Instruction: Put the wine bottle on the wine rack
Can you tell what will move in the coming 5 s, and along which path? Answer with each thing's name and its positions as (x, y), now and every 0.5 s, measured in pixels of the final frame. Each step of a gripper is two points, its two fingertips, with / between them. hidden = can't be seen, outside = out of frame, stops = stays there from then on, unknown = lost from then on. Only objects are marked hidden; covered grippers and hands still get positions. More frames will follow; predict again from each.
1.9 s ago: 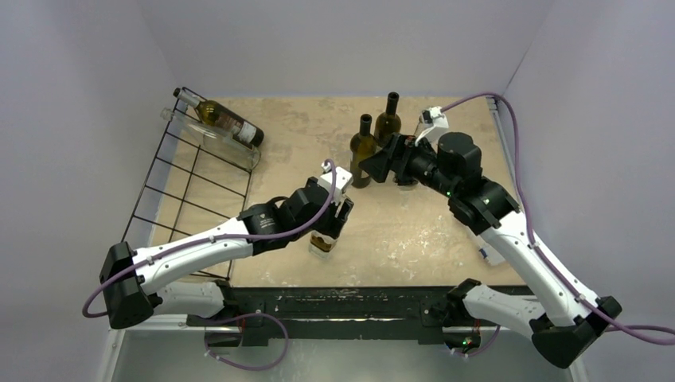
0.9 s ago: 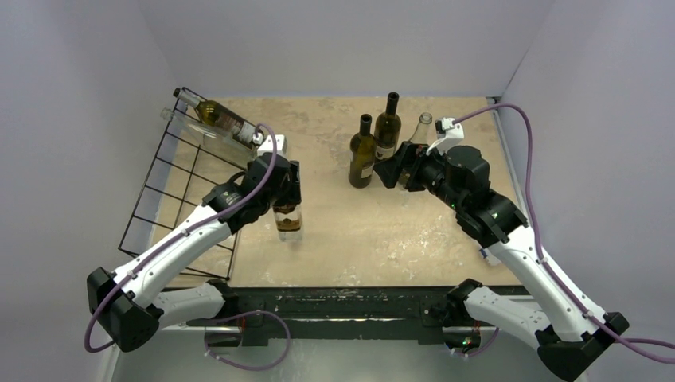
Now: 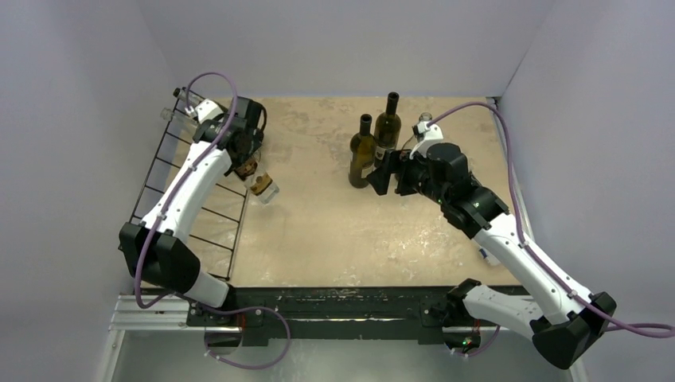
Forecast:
square clear bottle with gold label: (244, 171) (222, 165) (216, 162) (214, 160) (214, 160) (211, 163) stops
robot's left gripper: (227, 165)/(244, 149) (205, 167)/(218, 148) (206, 166)/(216, 147) (205, 166)/(213, 147) (206, 170)/(214, 151) (202, 174)/(208, 155) (201, 174)/(207, 154) (200, 174)/(207, 154) (199, 176)/(208, 151) (199, 173)/(210, 144) (201, 175)/(214, 144)

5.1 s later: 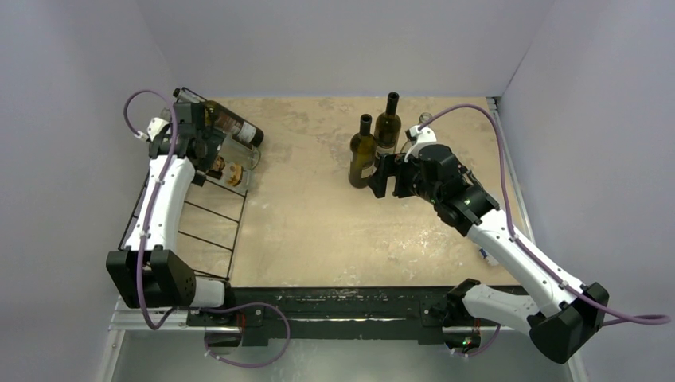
green wine bottle with white label: (362, 155) (362, 155) (362, 155) (362, 155) (362, 155) (362, 158) (349, 178) (337, 199) (324, 222) (319, 227) (314, 232)
robot's left gripper: (203, 175)/(218, 144) (225, 170)/(249, 149) (258, 171)/(284, 171) (254, 184)/(280, 192) (255, 189)/(280, 198) (261, 195)/(284, 205) (287, 198)/(306, 212) (307, 187)/(329, 202) (319, 183)/(343, 199) (325, 184)/(347, 197) (318, 190)/(344, 207)
robot's right gripper: (369, 180)/(398, 176) (368, 177)/(397, 173) (363, 145)/(394, 143) (357, 125)/(385, 123) (358, 124)/(378, 121) (361, 122)/(371, 120) (356, 131)/(366, 130) (347, 150)/(355, 148) (336, 175)/(342, 175) (332, 179)/(337, 179) (331, 178)/(335, 179)

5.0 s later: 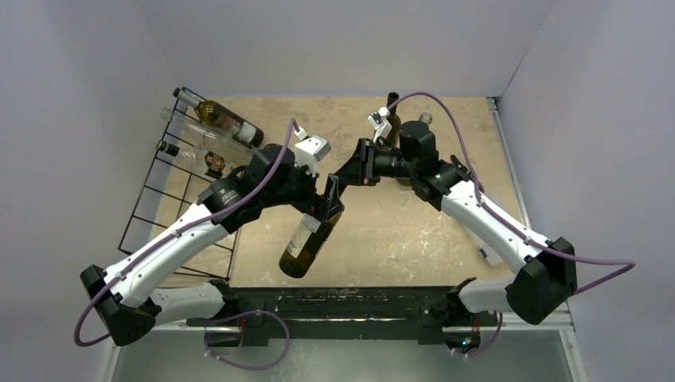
green wine bottle with white label: (313, 232) (313, 232) (312, 229) (308, 217) (276, 199) (235, 183) (212, 180) (207, 184) (206, 186) stops
robot's left gripper: (317, 190)/(343, 207) (315, 202)/(340, 220) (319, 206)/(339, 220) (304, 200)/(326, 213) (264, 184)/(293, 189) (213, 171)/(239, 158) (190, 180)/(210, 160) (190, 189)/(205, 167) (190, 190)/(203, 168) (188, 194)/(199, 171) (186, 195)/(196, 172)
robot's right gripper: (331, 178)/(335, 179) (331, 178)/(335, 179) (331, 178)/(335, 178) (332, 163)/(345, 163) (365, 148)/(385, 146) (368, 157)/(391, 153) (363, 163)/(386, 160) stops

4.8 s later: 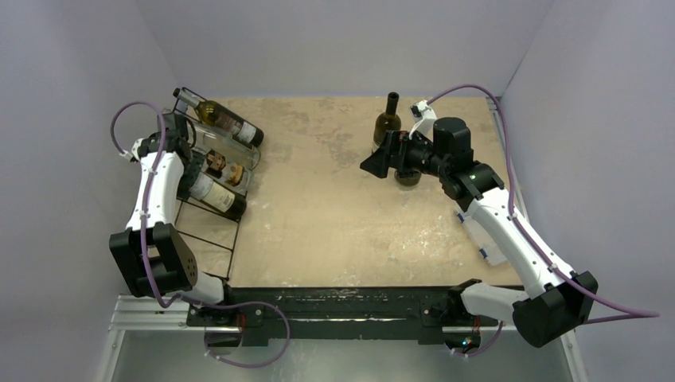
robot's left gripper: (186, 195)/(196, 172) (184, 197)/(195, 171) (183, 199)/(195, 171) (181, 198)/(196, 167) (188, 195)/(208, 166) (247, 188)/(274, 175) (290, 199)/(316, 200) (304, 220)/(326, 229) (295, 220)/(317, 230) (296, 223)/(319, 232) (300, 223)/(323, 232)
robot's right gripper: (362, 164)/(385, 162) (362, 165)/(385, 162) (362, 165)/(385, 162) (362, 165)/(385, 163) (366, 164)/(389, 161) (371, 173)/(395, 172) (389, 155)/(419, 159) (407, 123)/(438, 130) (409, 120)/(432, 123) (414, 119)/(431, 121) (418, 119)/(430, 120)

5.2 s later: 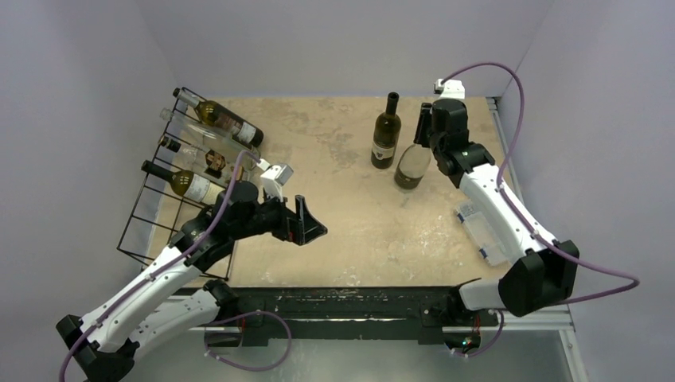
clear wine bottle with black label: (415, 161) (389, 200) (363, 217) (346, 233) (345, 240) (346, 240) (346, 240) (345, 237) (346, 228) (323, 217) (275, 210)
robot's left gripper: (304, 220)/(326, 229) (321, 214)/(342, 222) (334, 205)/(354, 215) (346, 195)/(372, 215) (359, 193)/(384, 213) (372, 192)/(392, 206) (370, 195)/(385, 205) (370, 196)/(382, 204) (361, 196)/(373, 204) (326, 188)/(338, 193) (266, 176)/(280, 177)
robot's right gripper: (419, 128)/(431, 128) (403, 162)/(413, 162) (384, 181)/(392, 183) (370, 185)/(375, 186) (366, 186)/(371, 186) (366, 185)/(370, 185) (365, 185)/(369, 185) (365, 185)/(370, 185) (364, 176)/(379, 177) (374, 163)/(396, 164) (374, 170)/(396, 171)

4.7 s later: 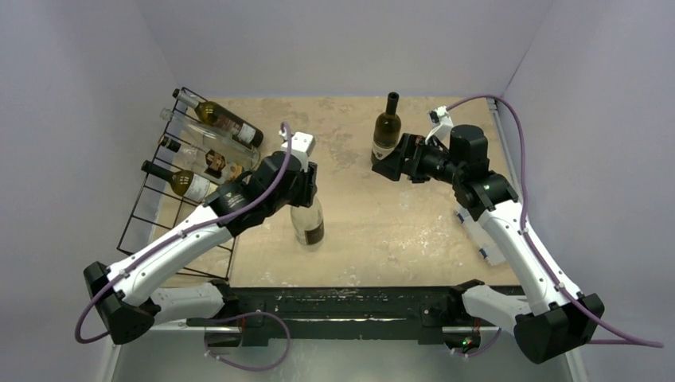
clear wine bottle with black label: (306, 212) (248, 208) (217, 212) (204, 216) (199, 218) (196, 219) stops
robot's left gripper: (302, 183)/(315, 187) (236, 180)/(250, 178) (195, 189)/(209, 182) (180, 195)/(192, 185) (177, 200)/(187, 189) (171, 203)/(179, 191) (164, 208)/(171, 195) (162, 213)/(171, 196) (163, 221)/(177, 197) (161, 224)/(179, 193) (164, 222)/(186, 191)

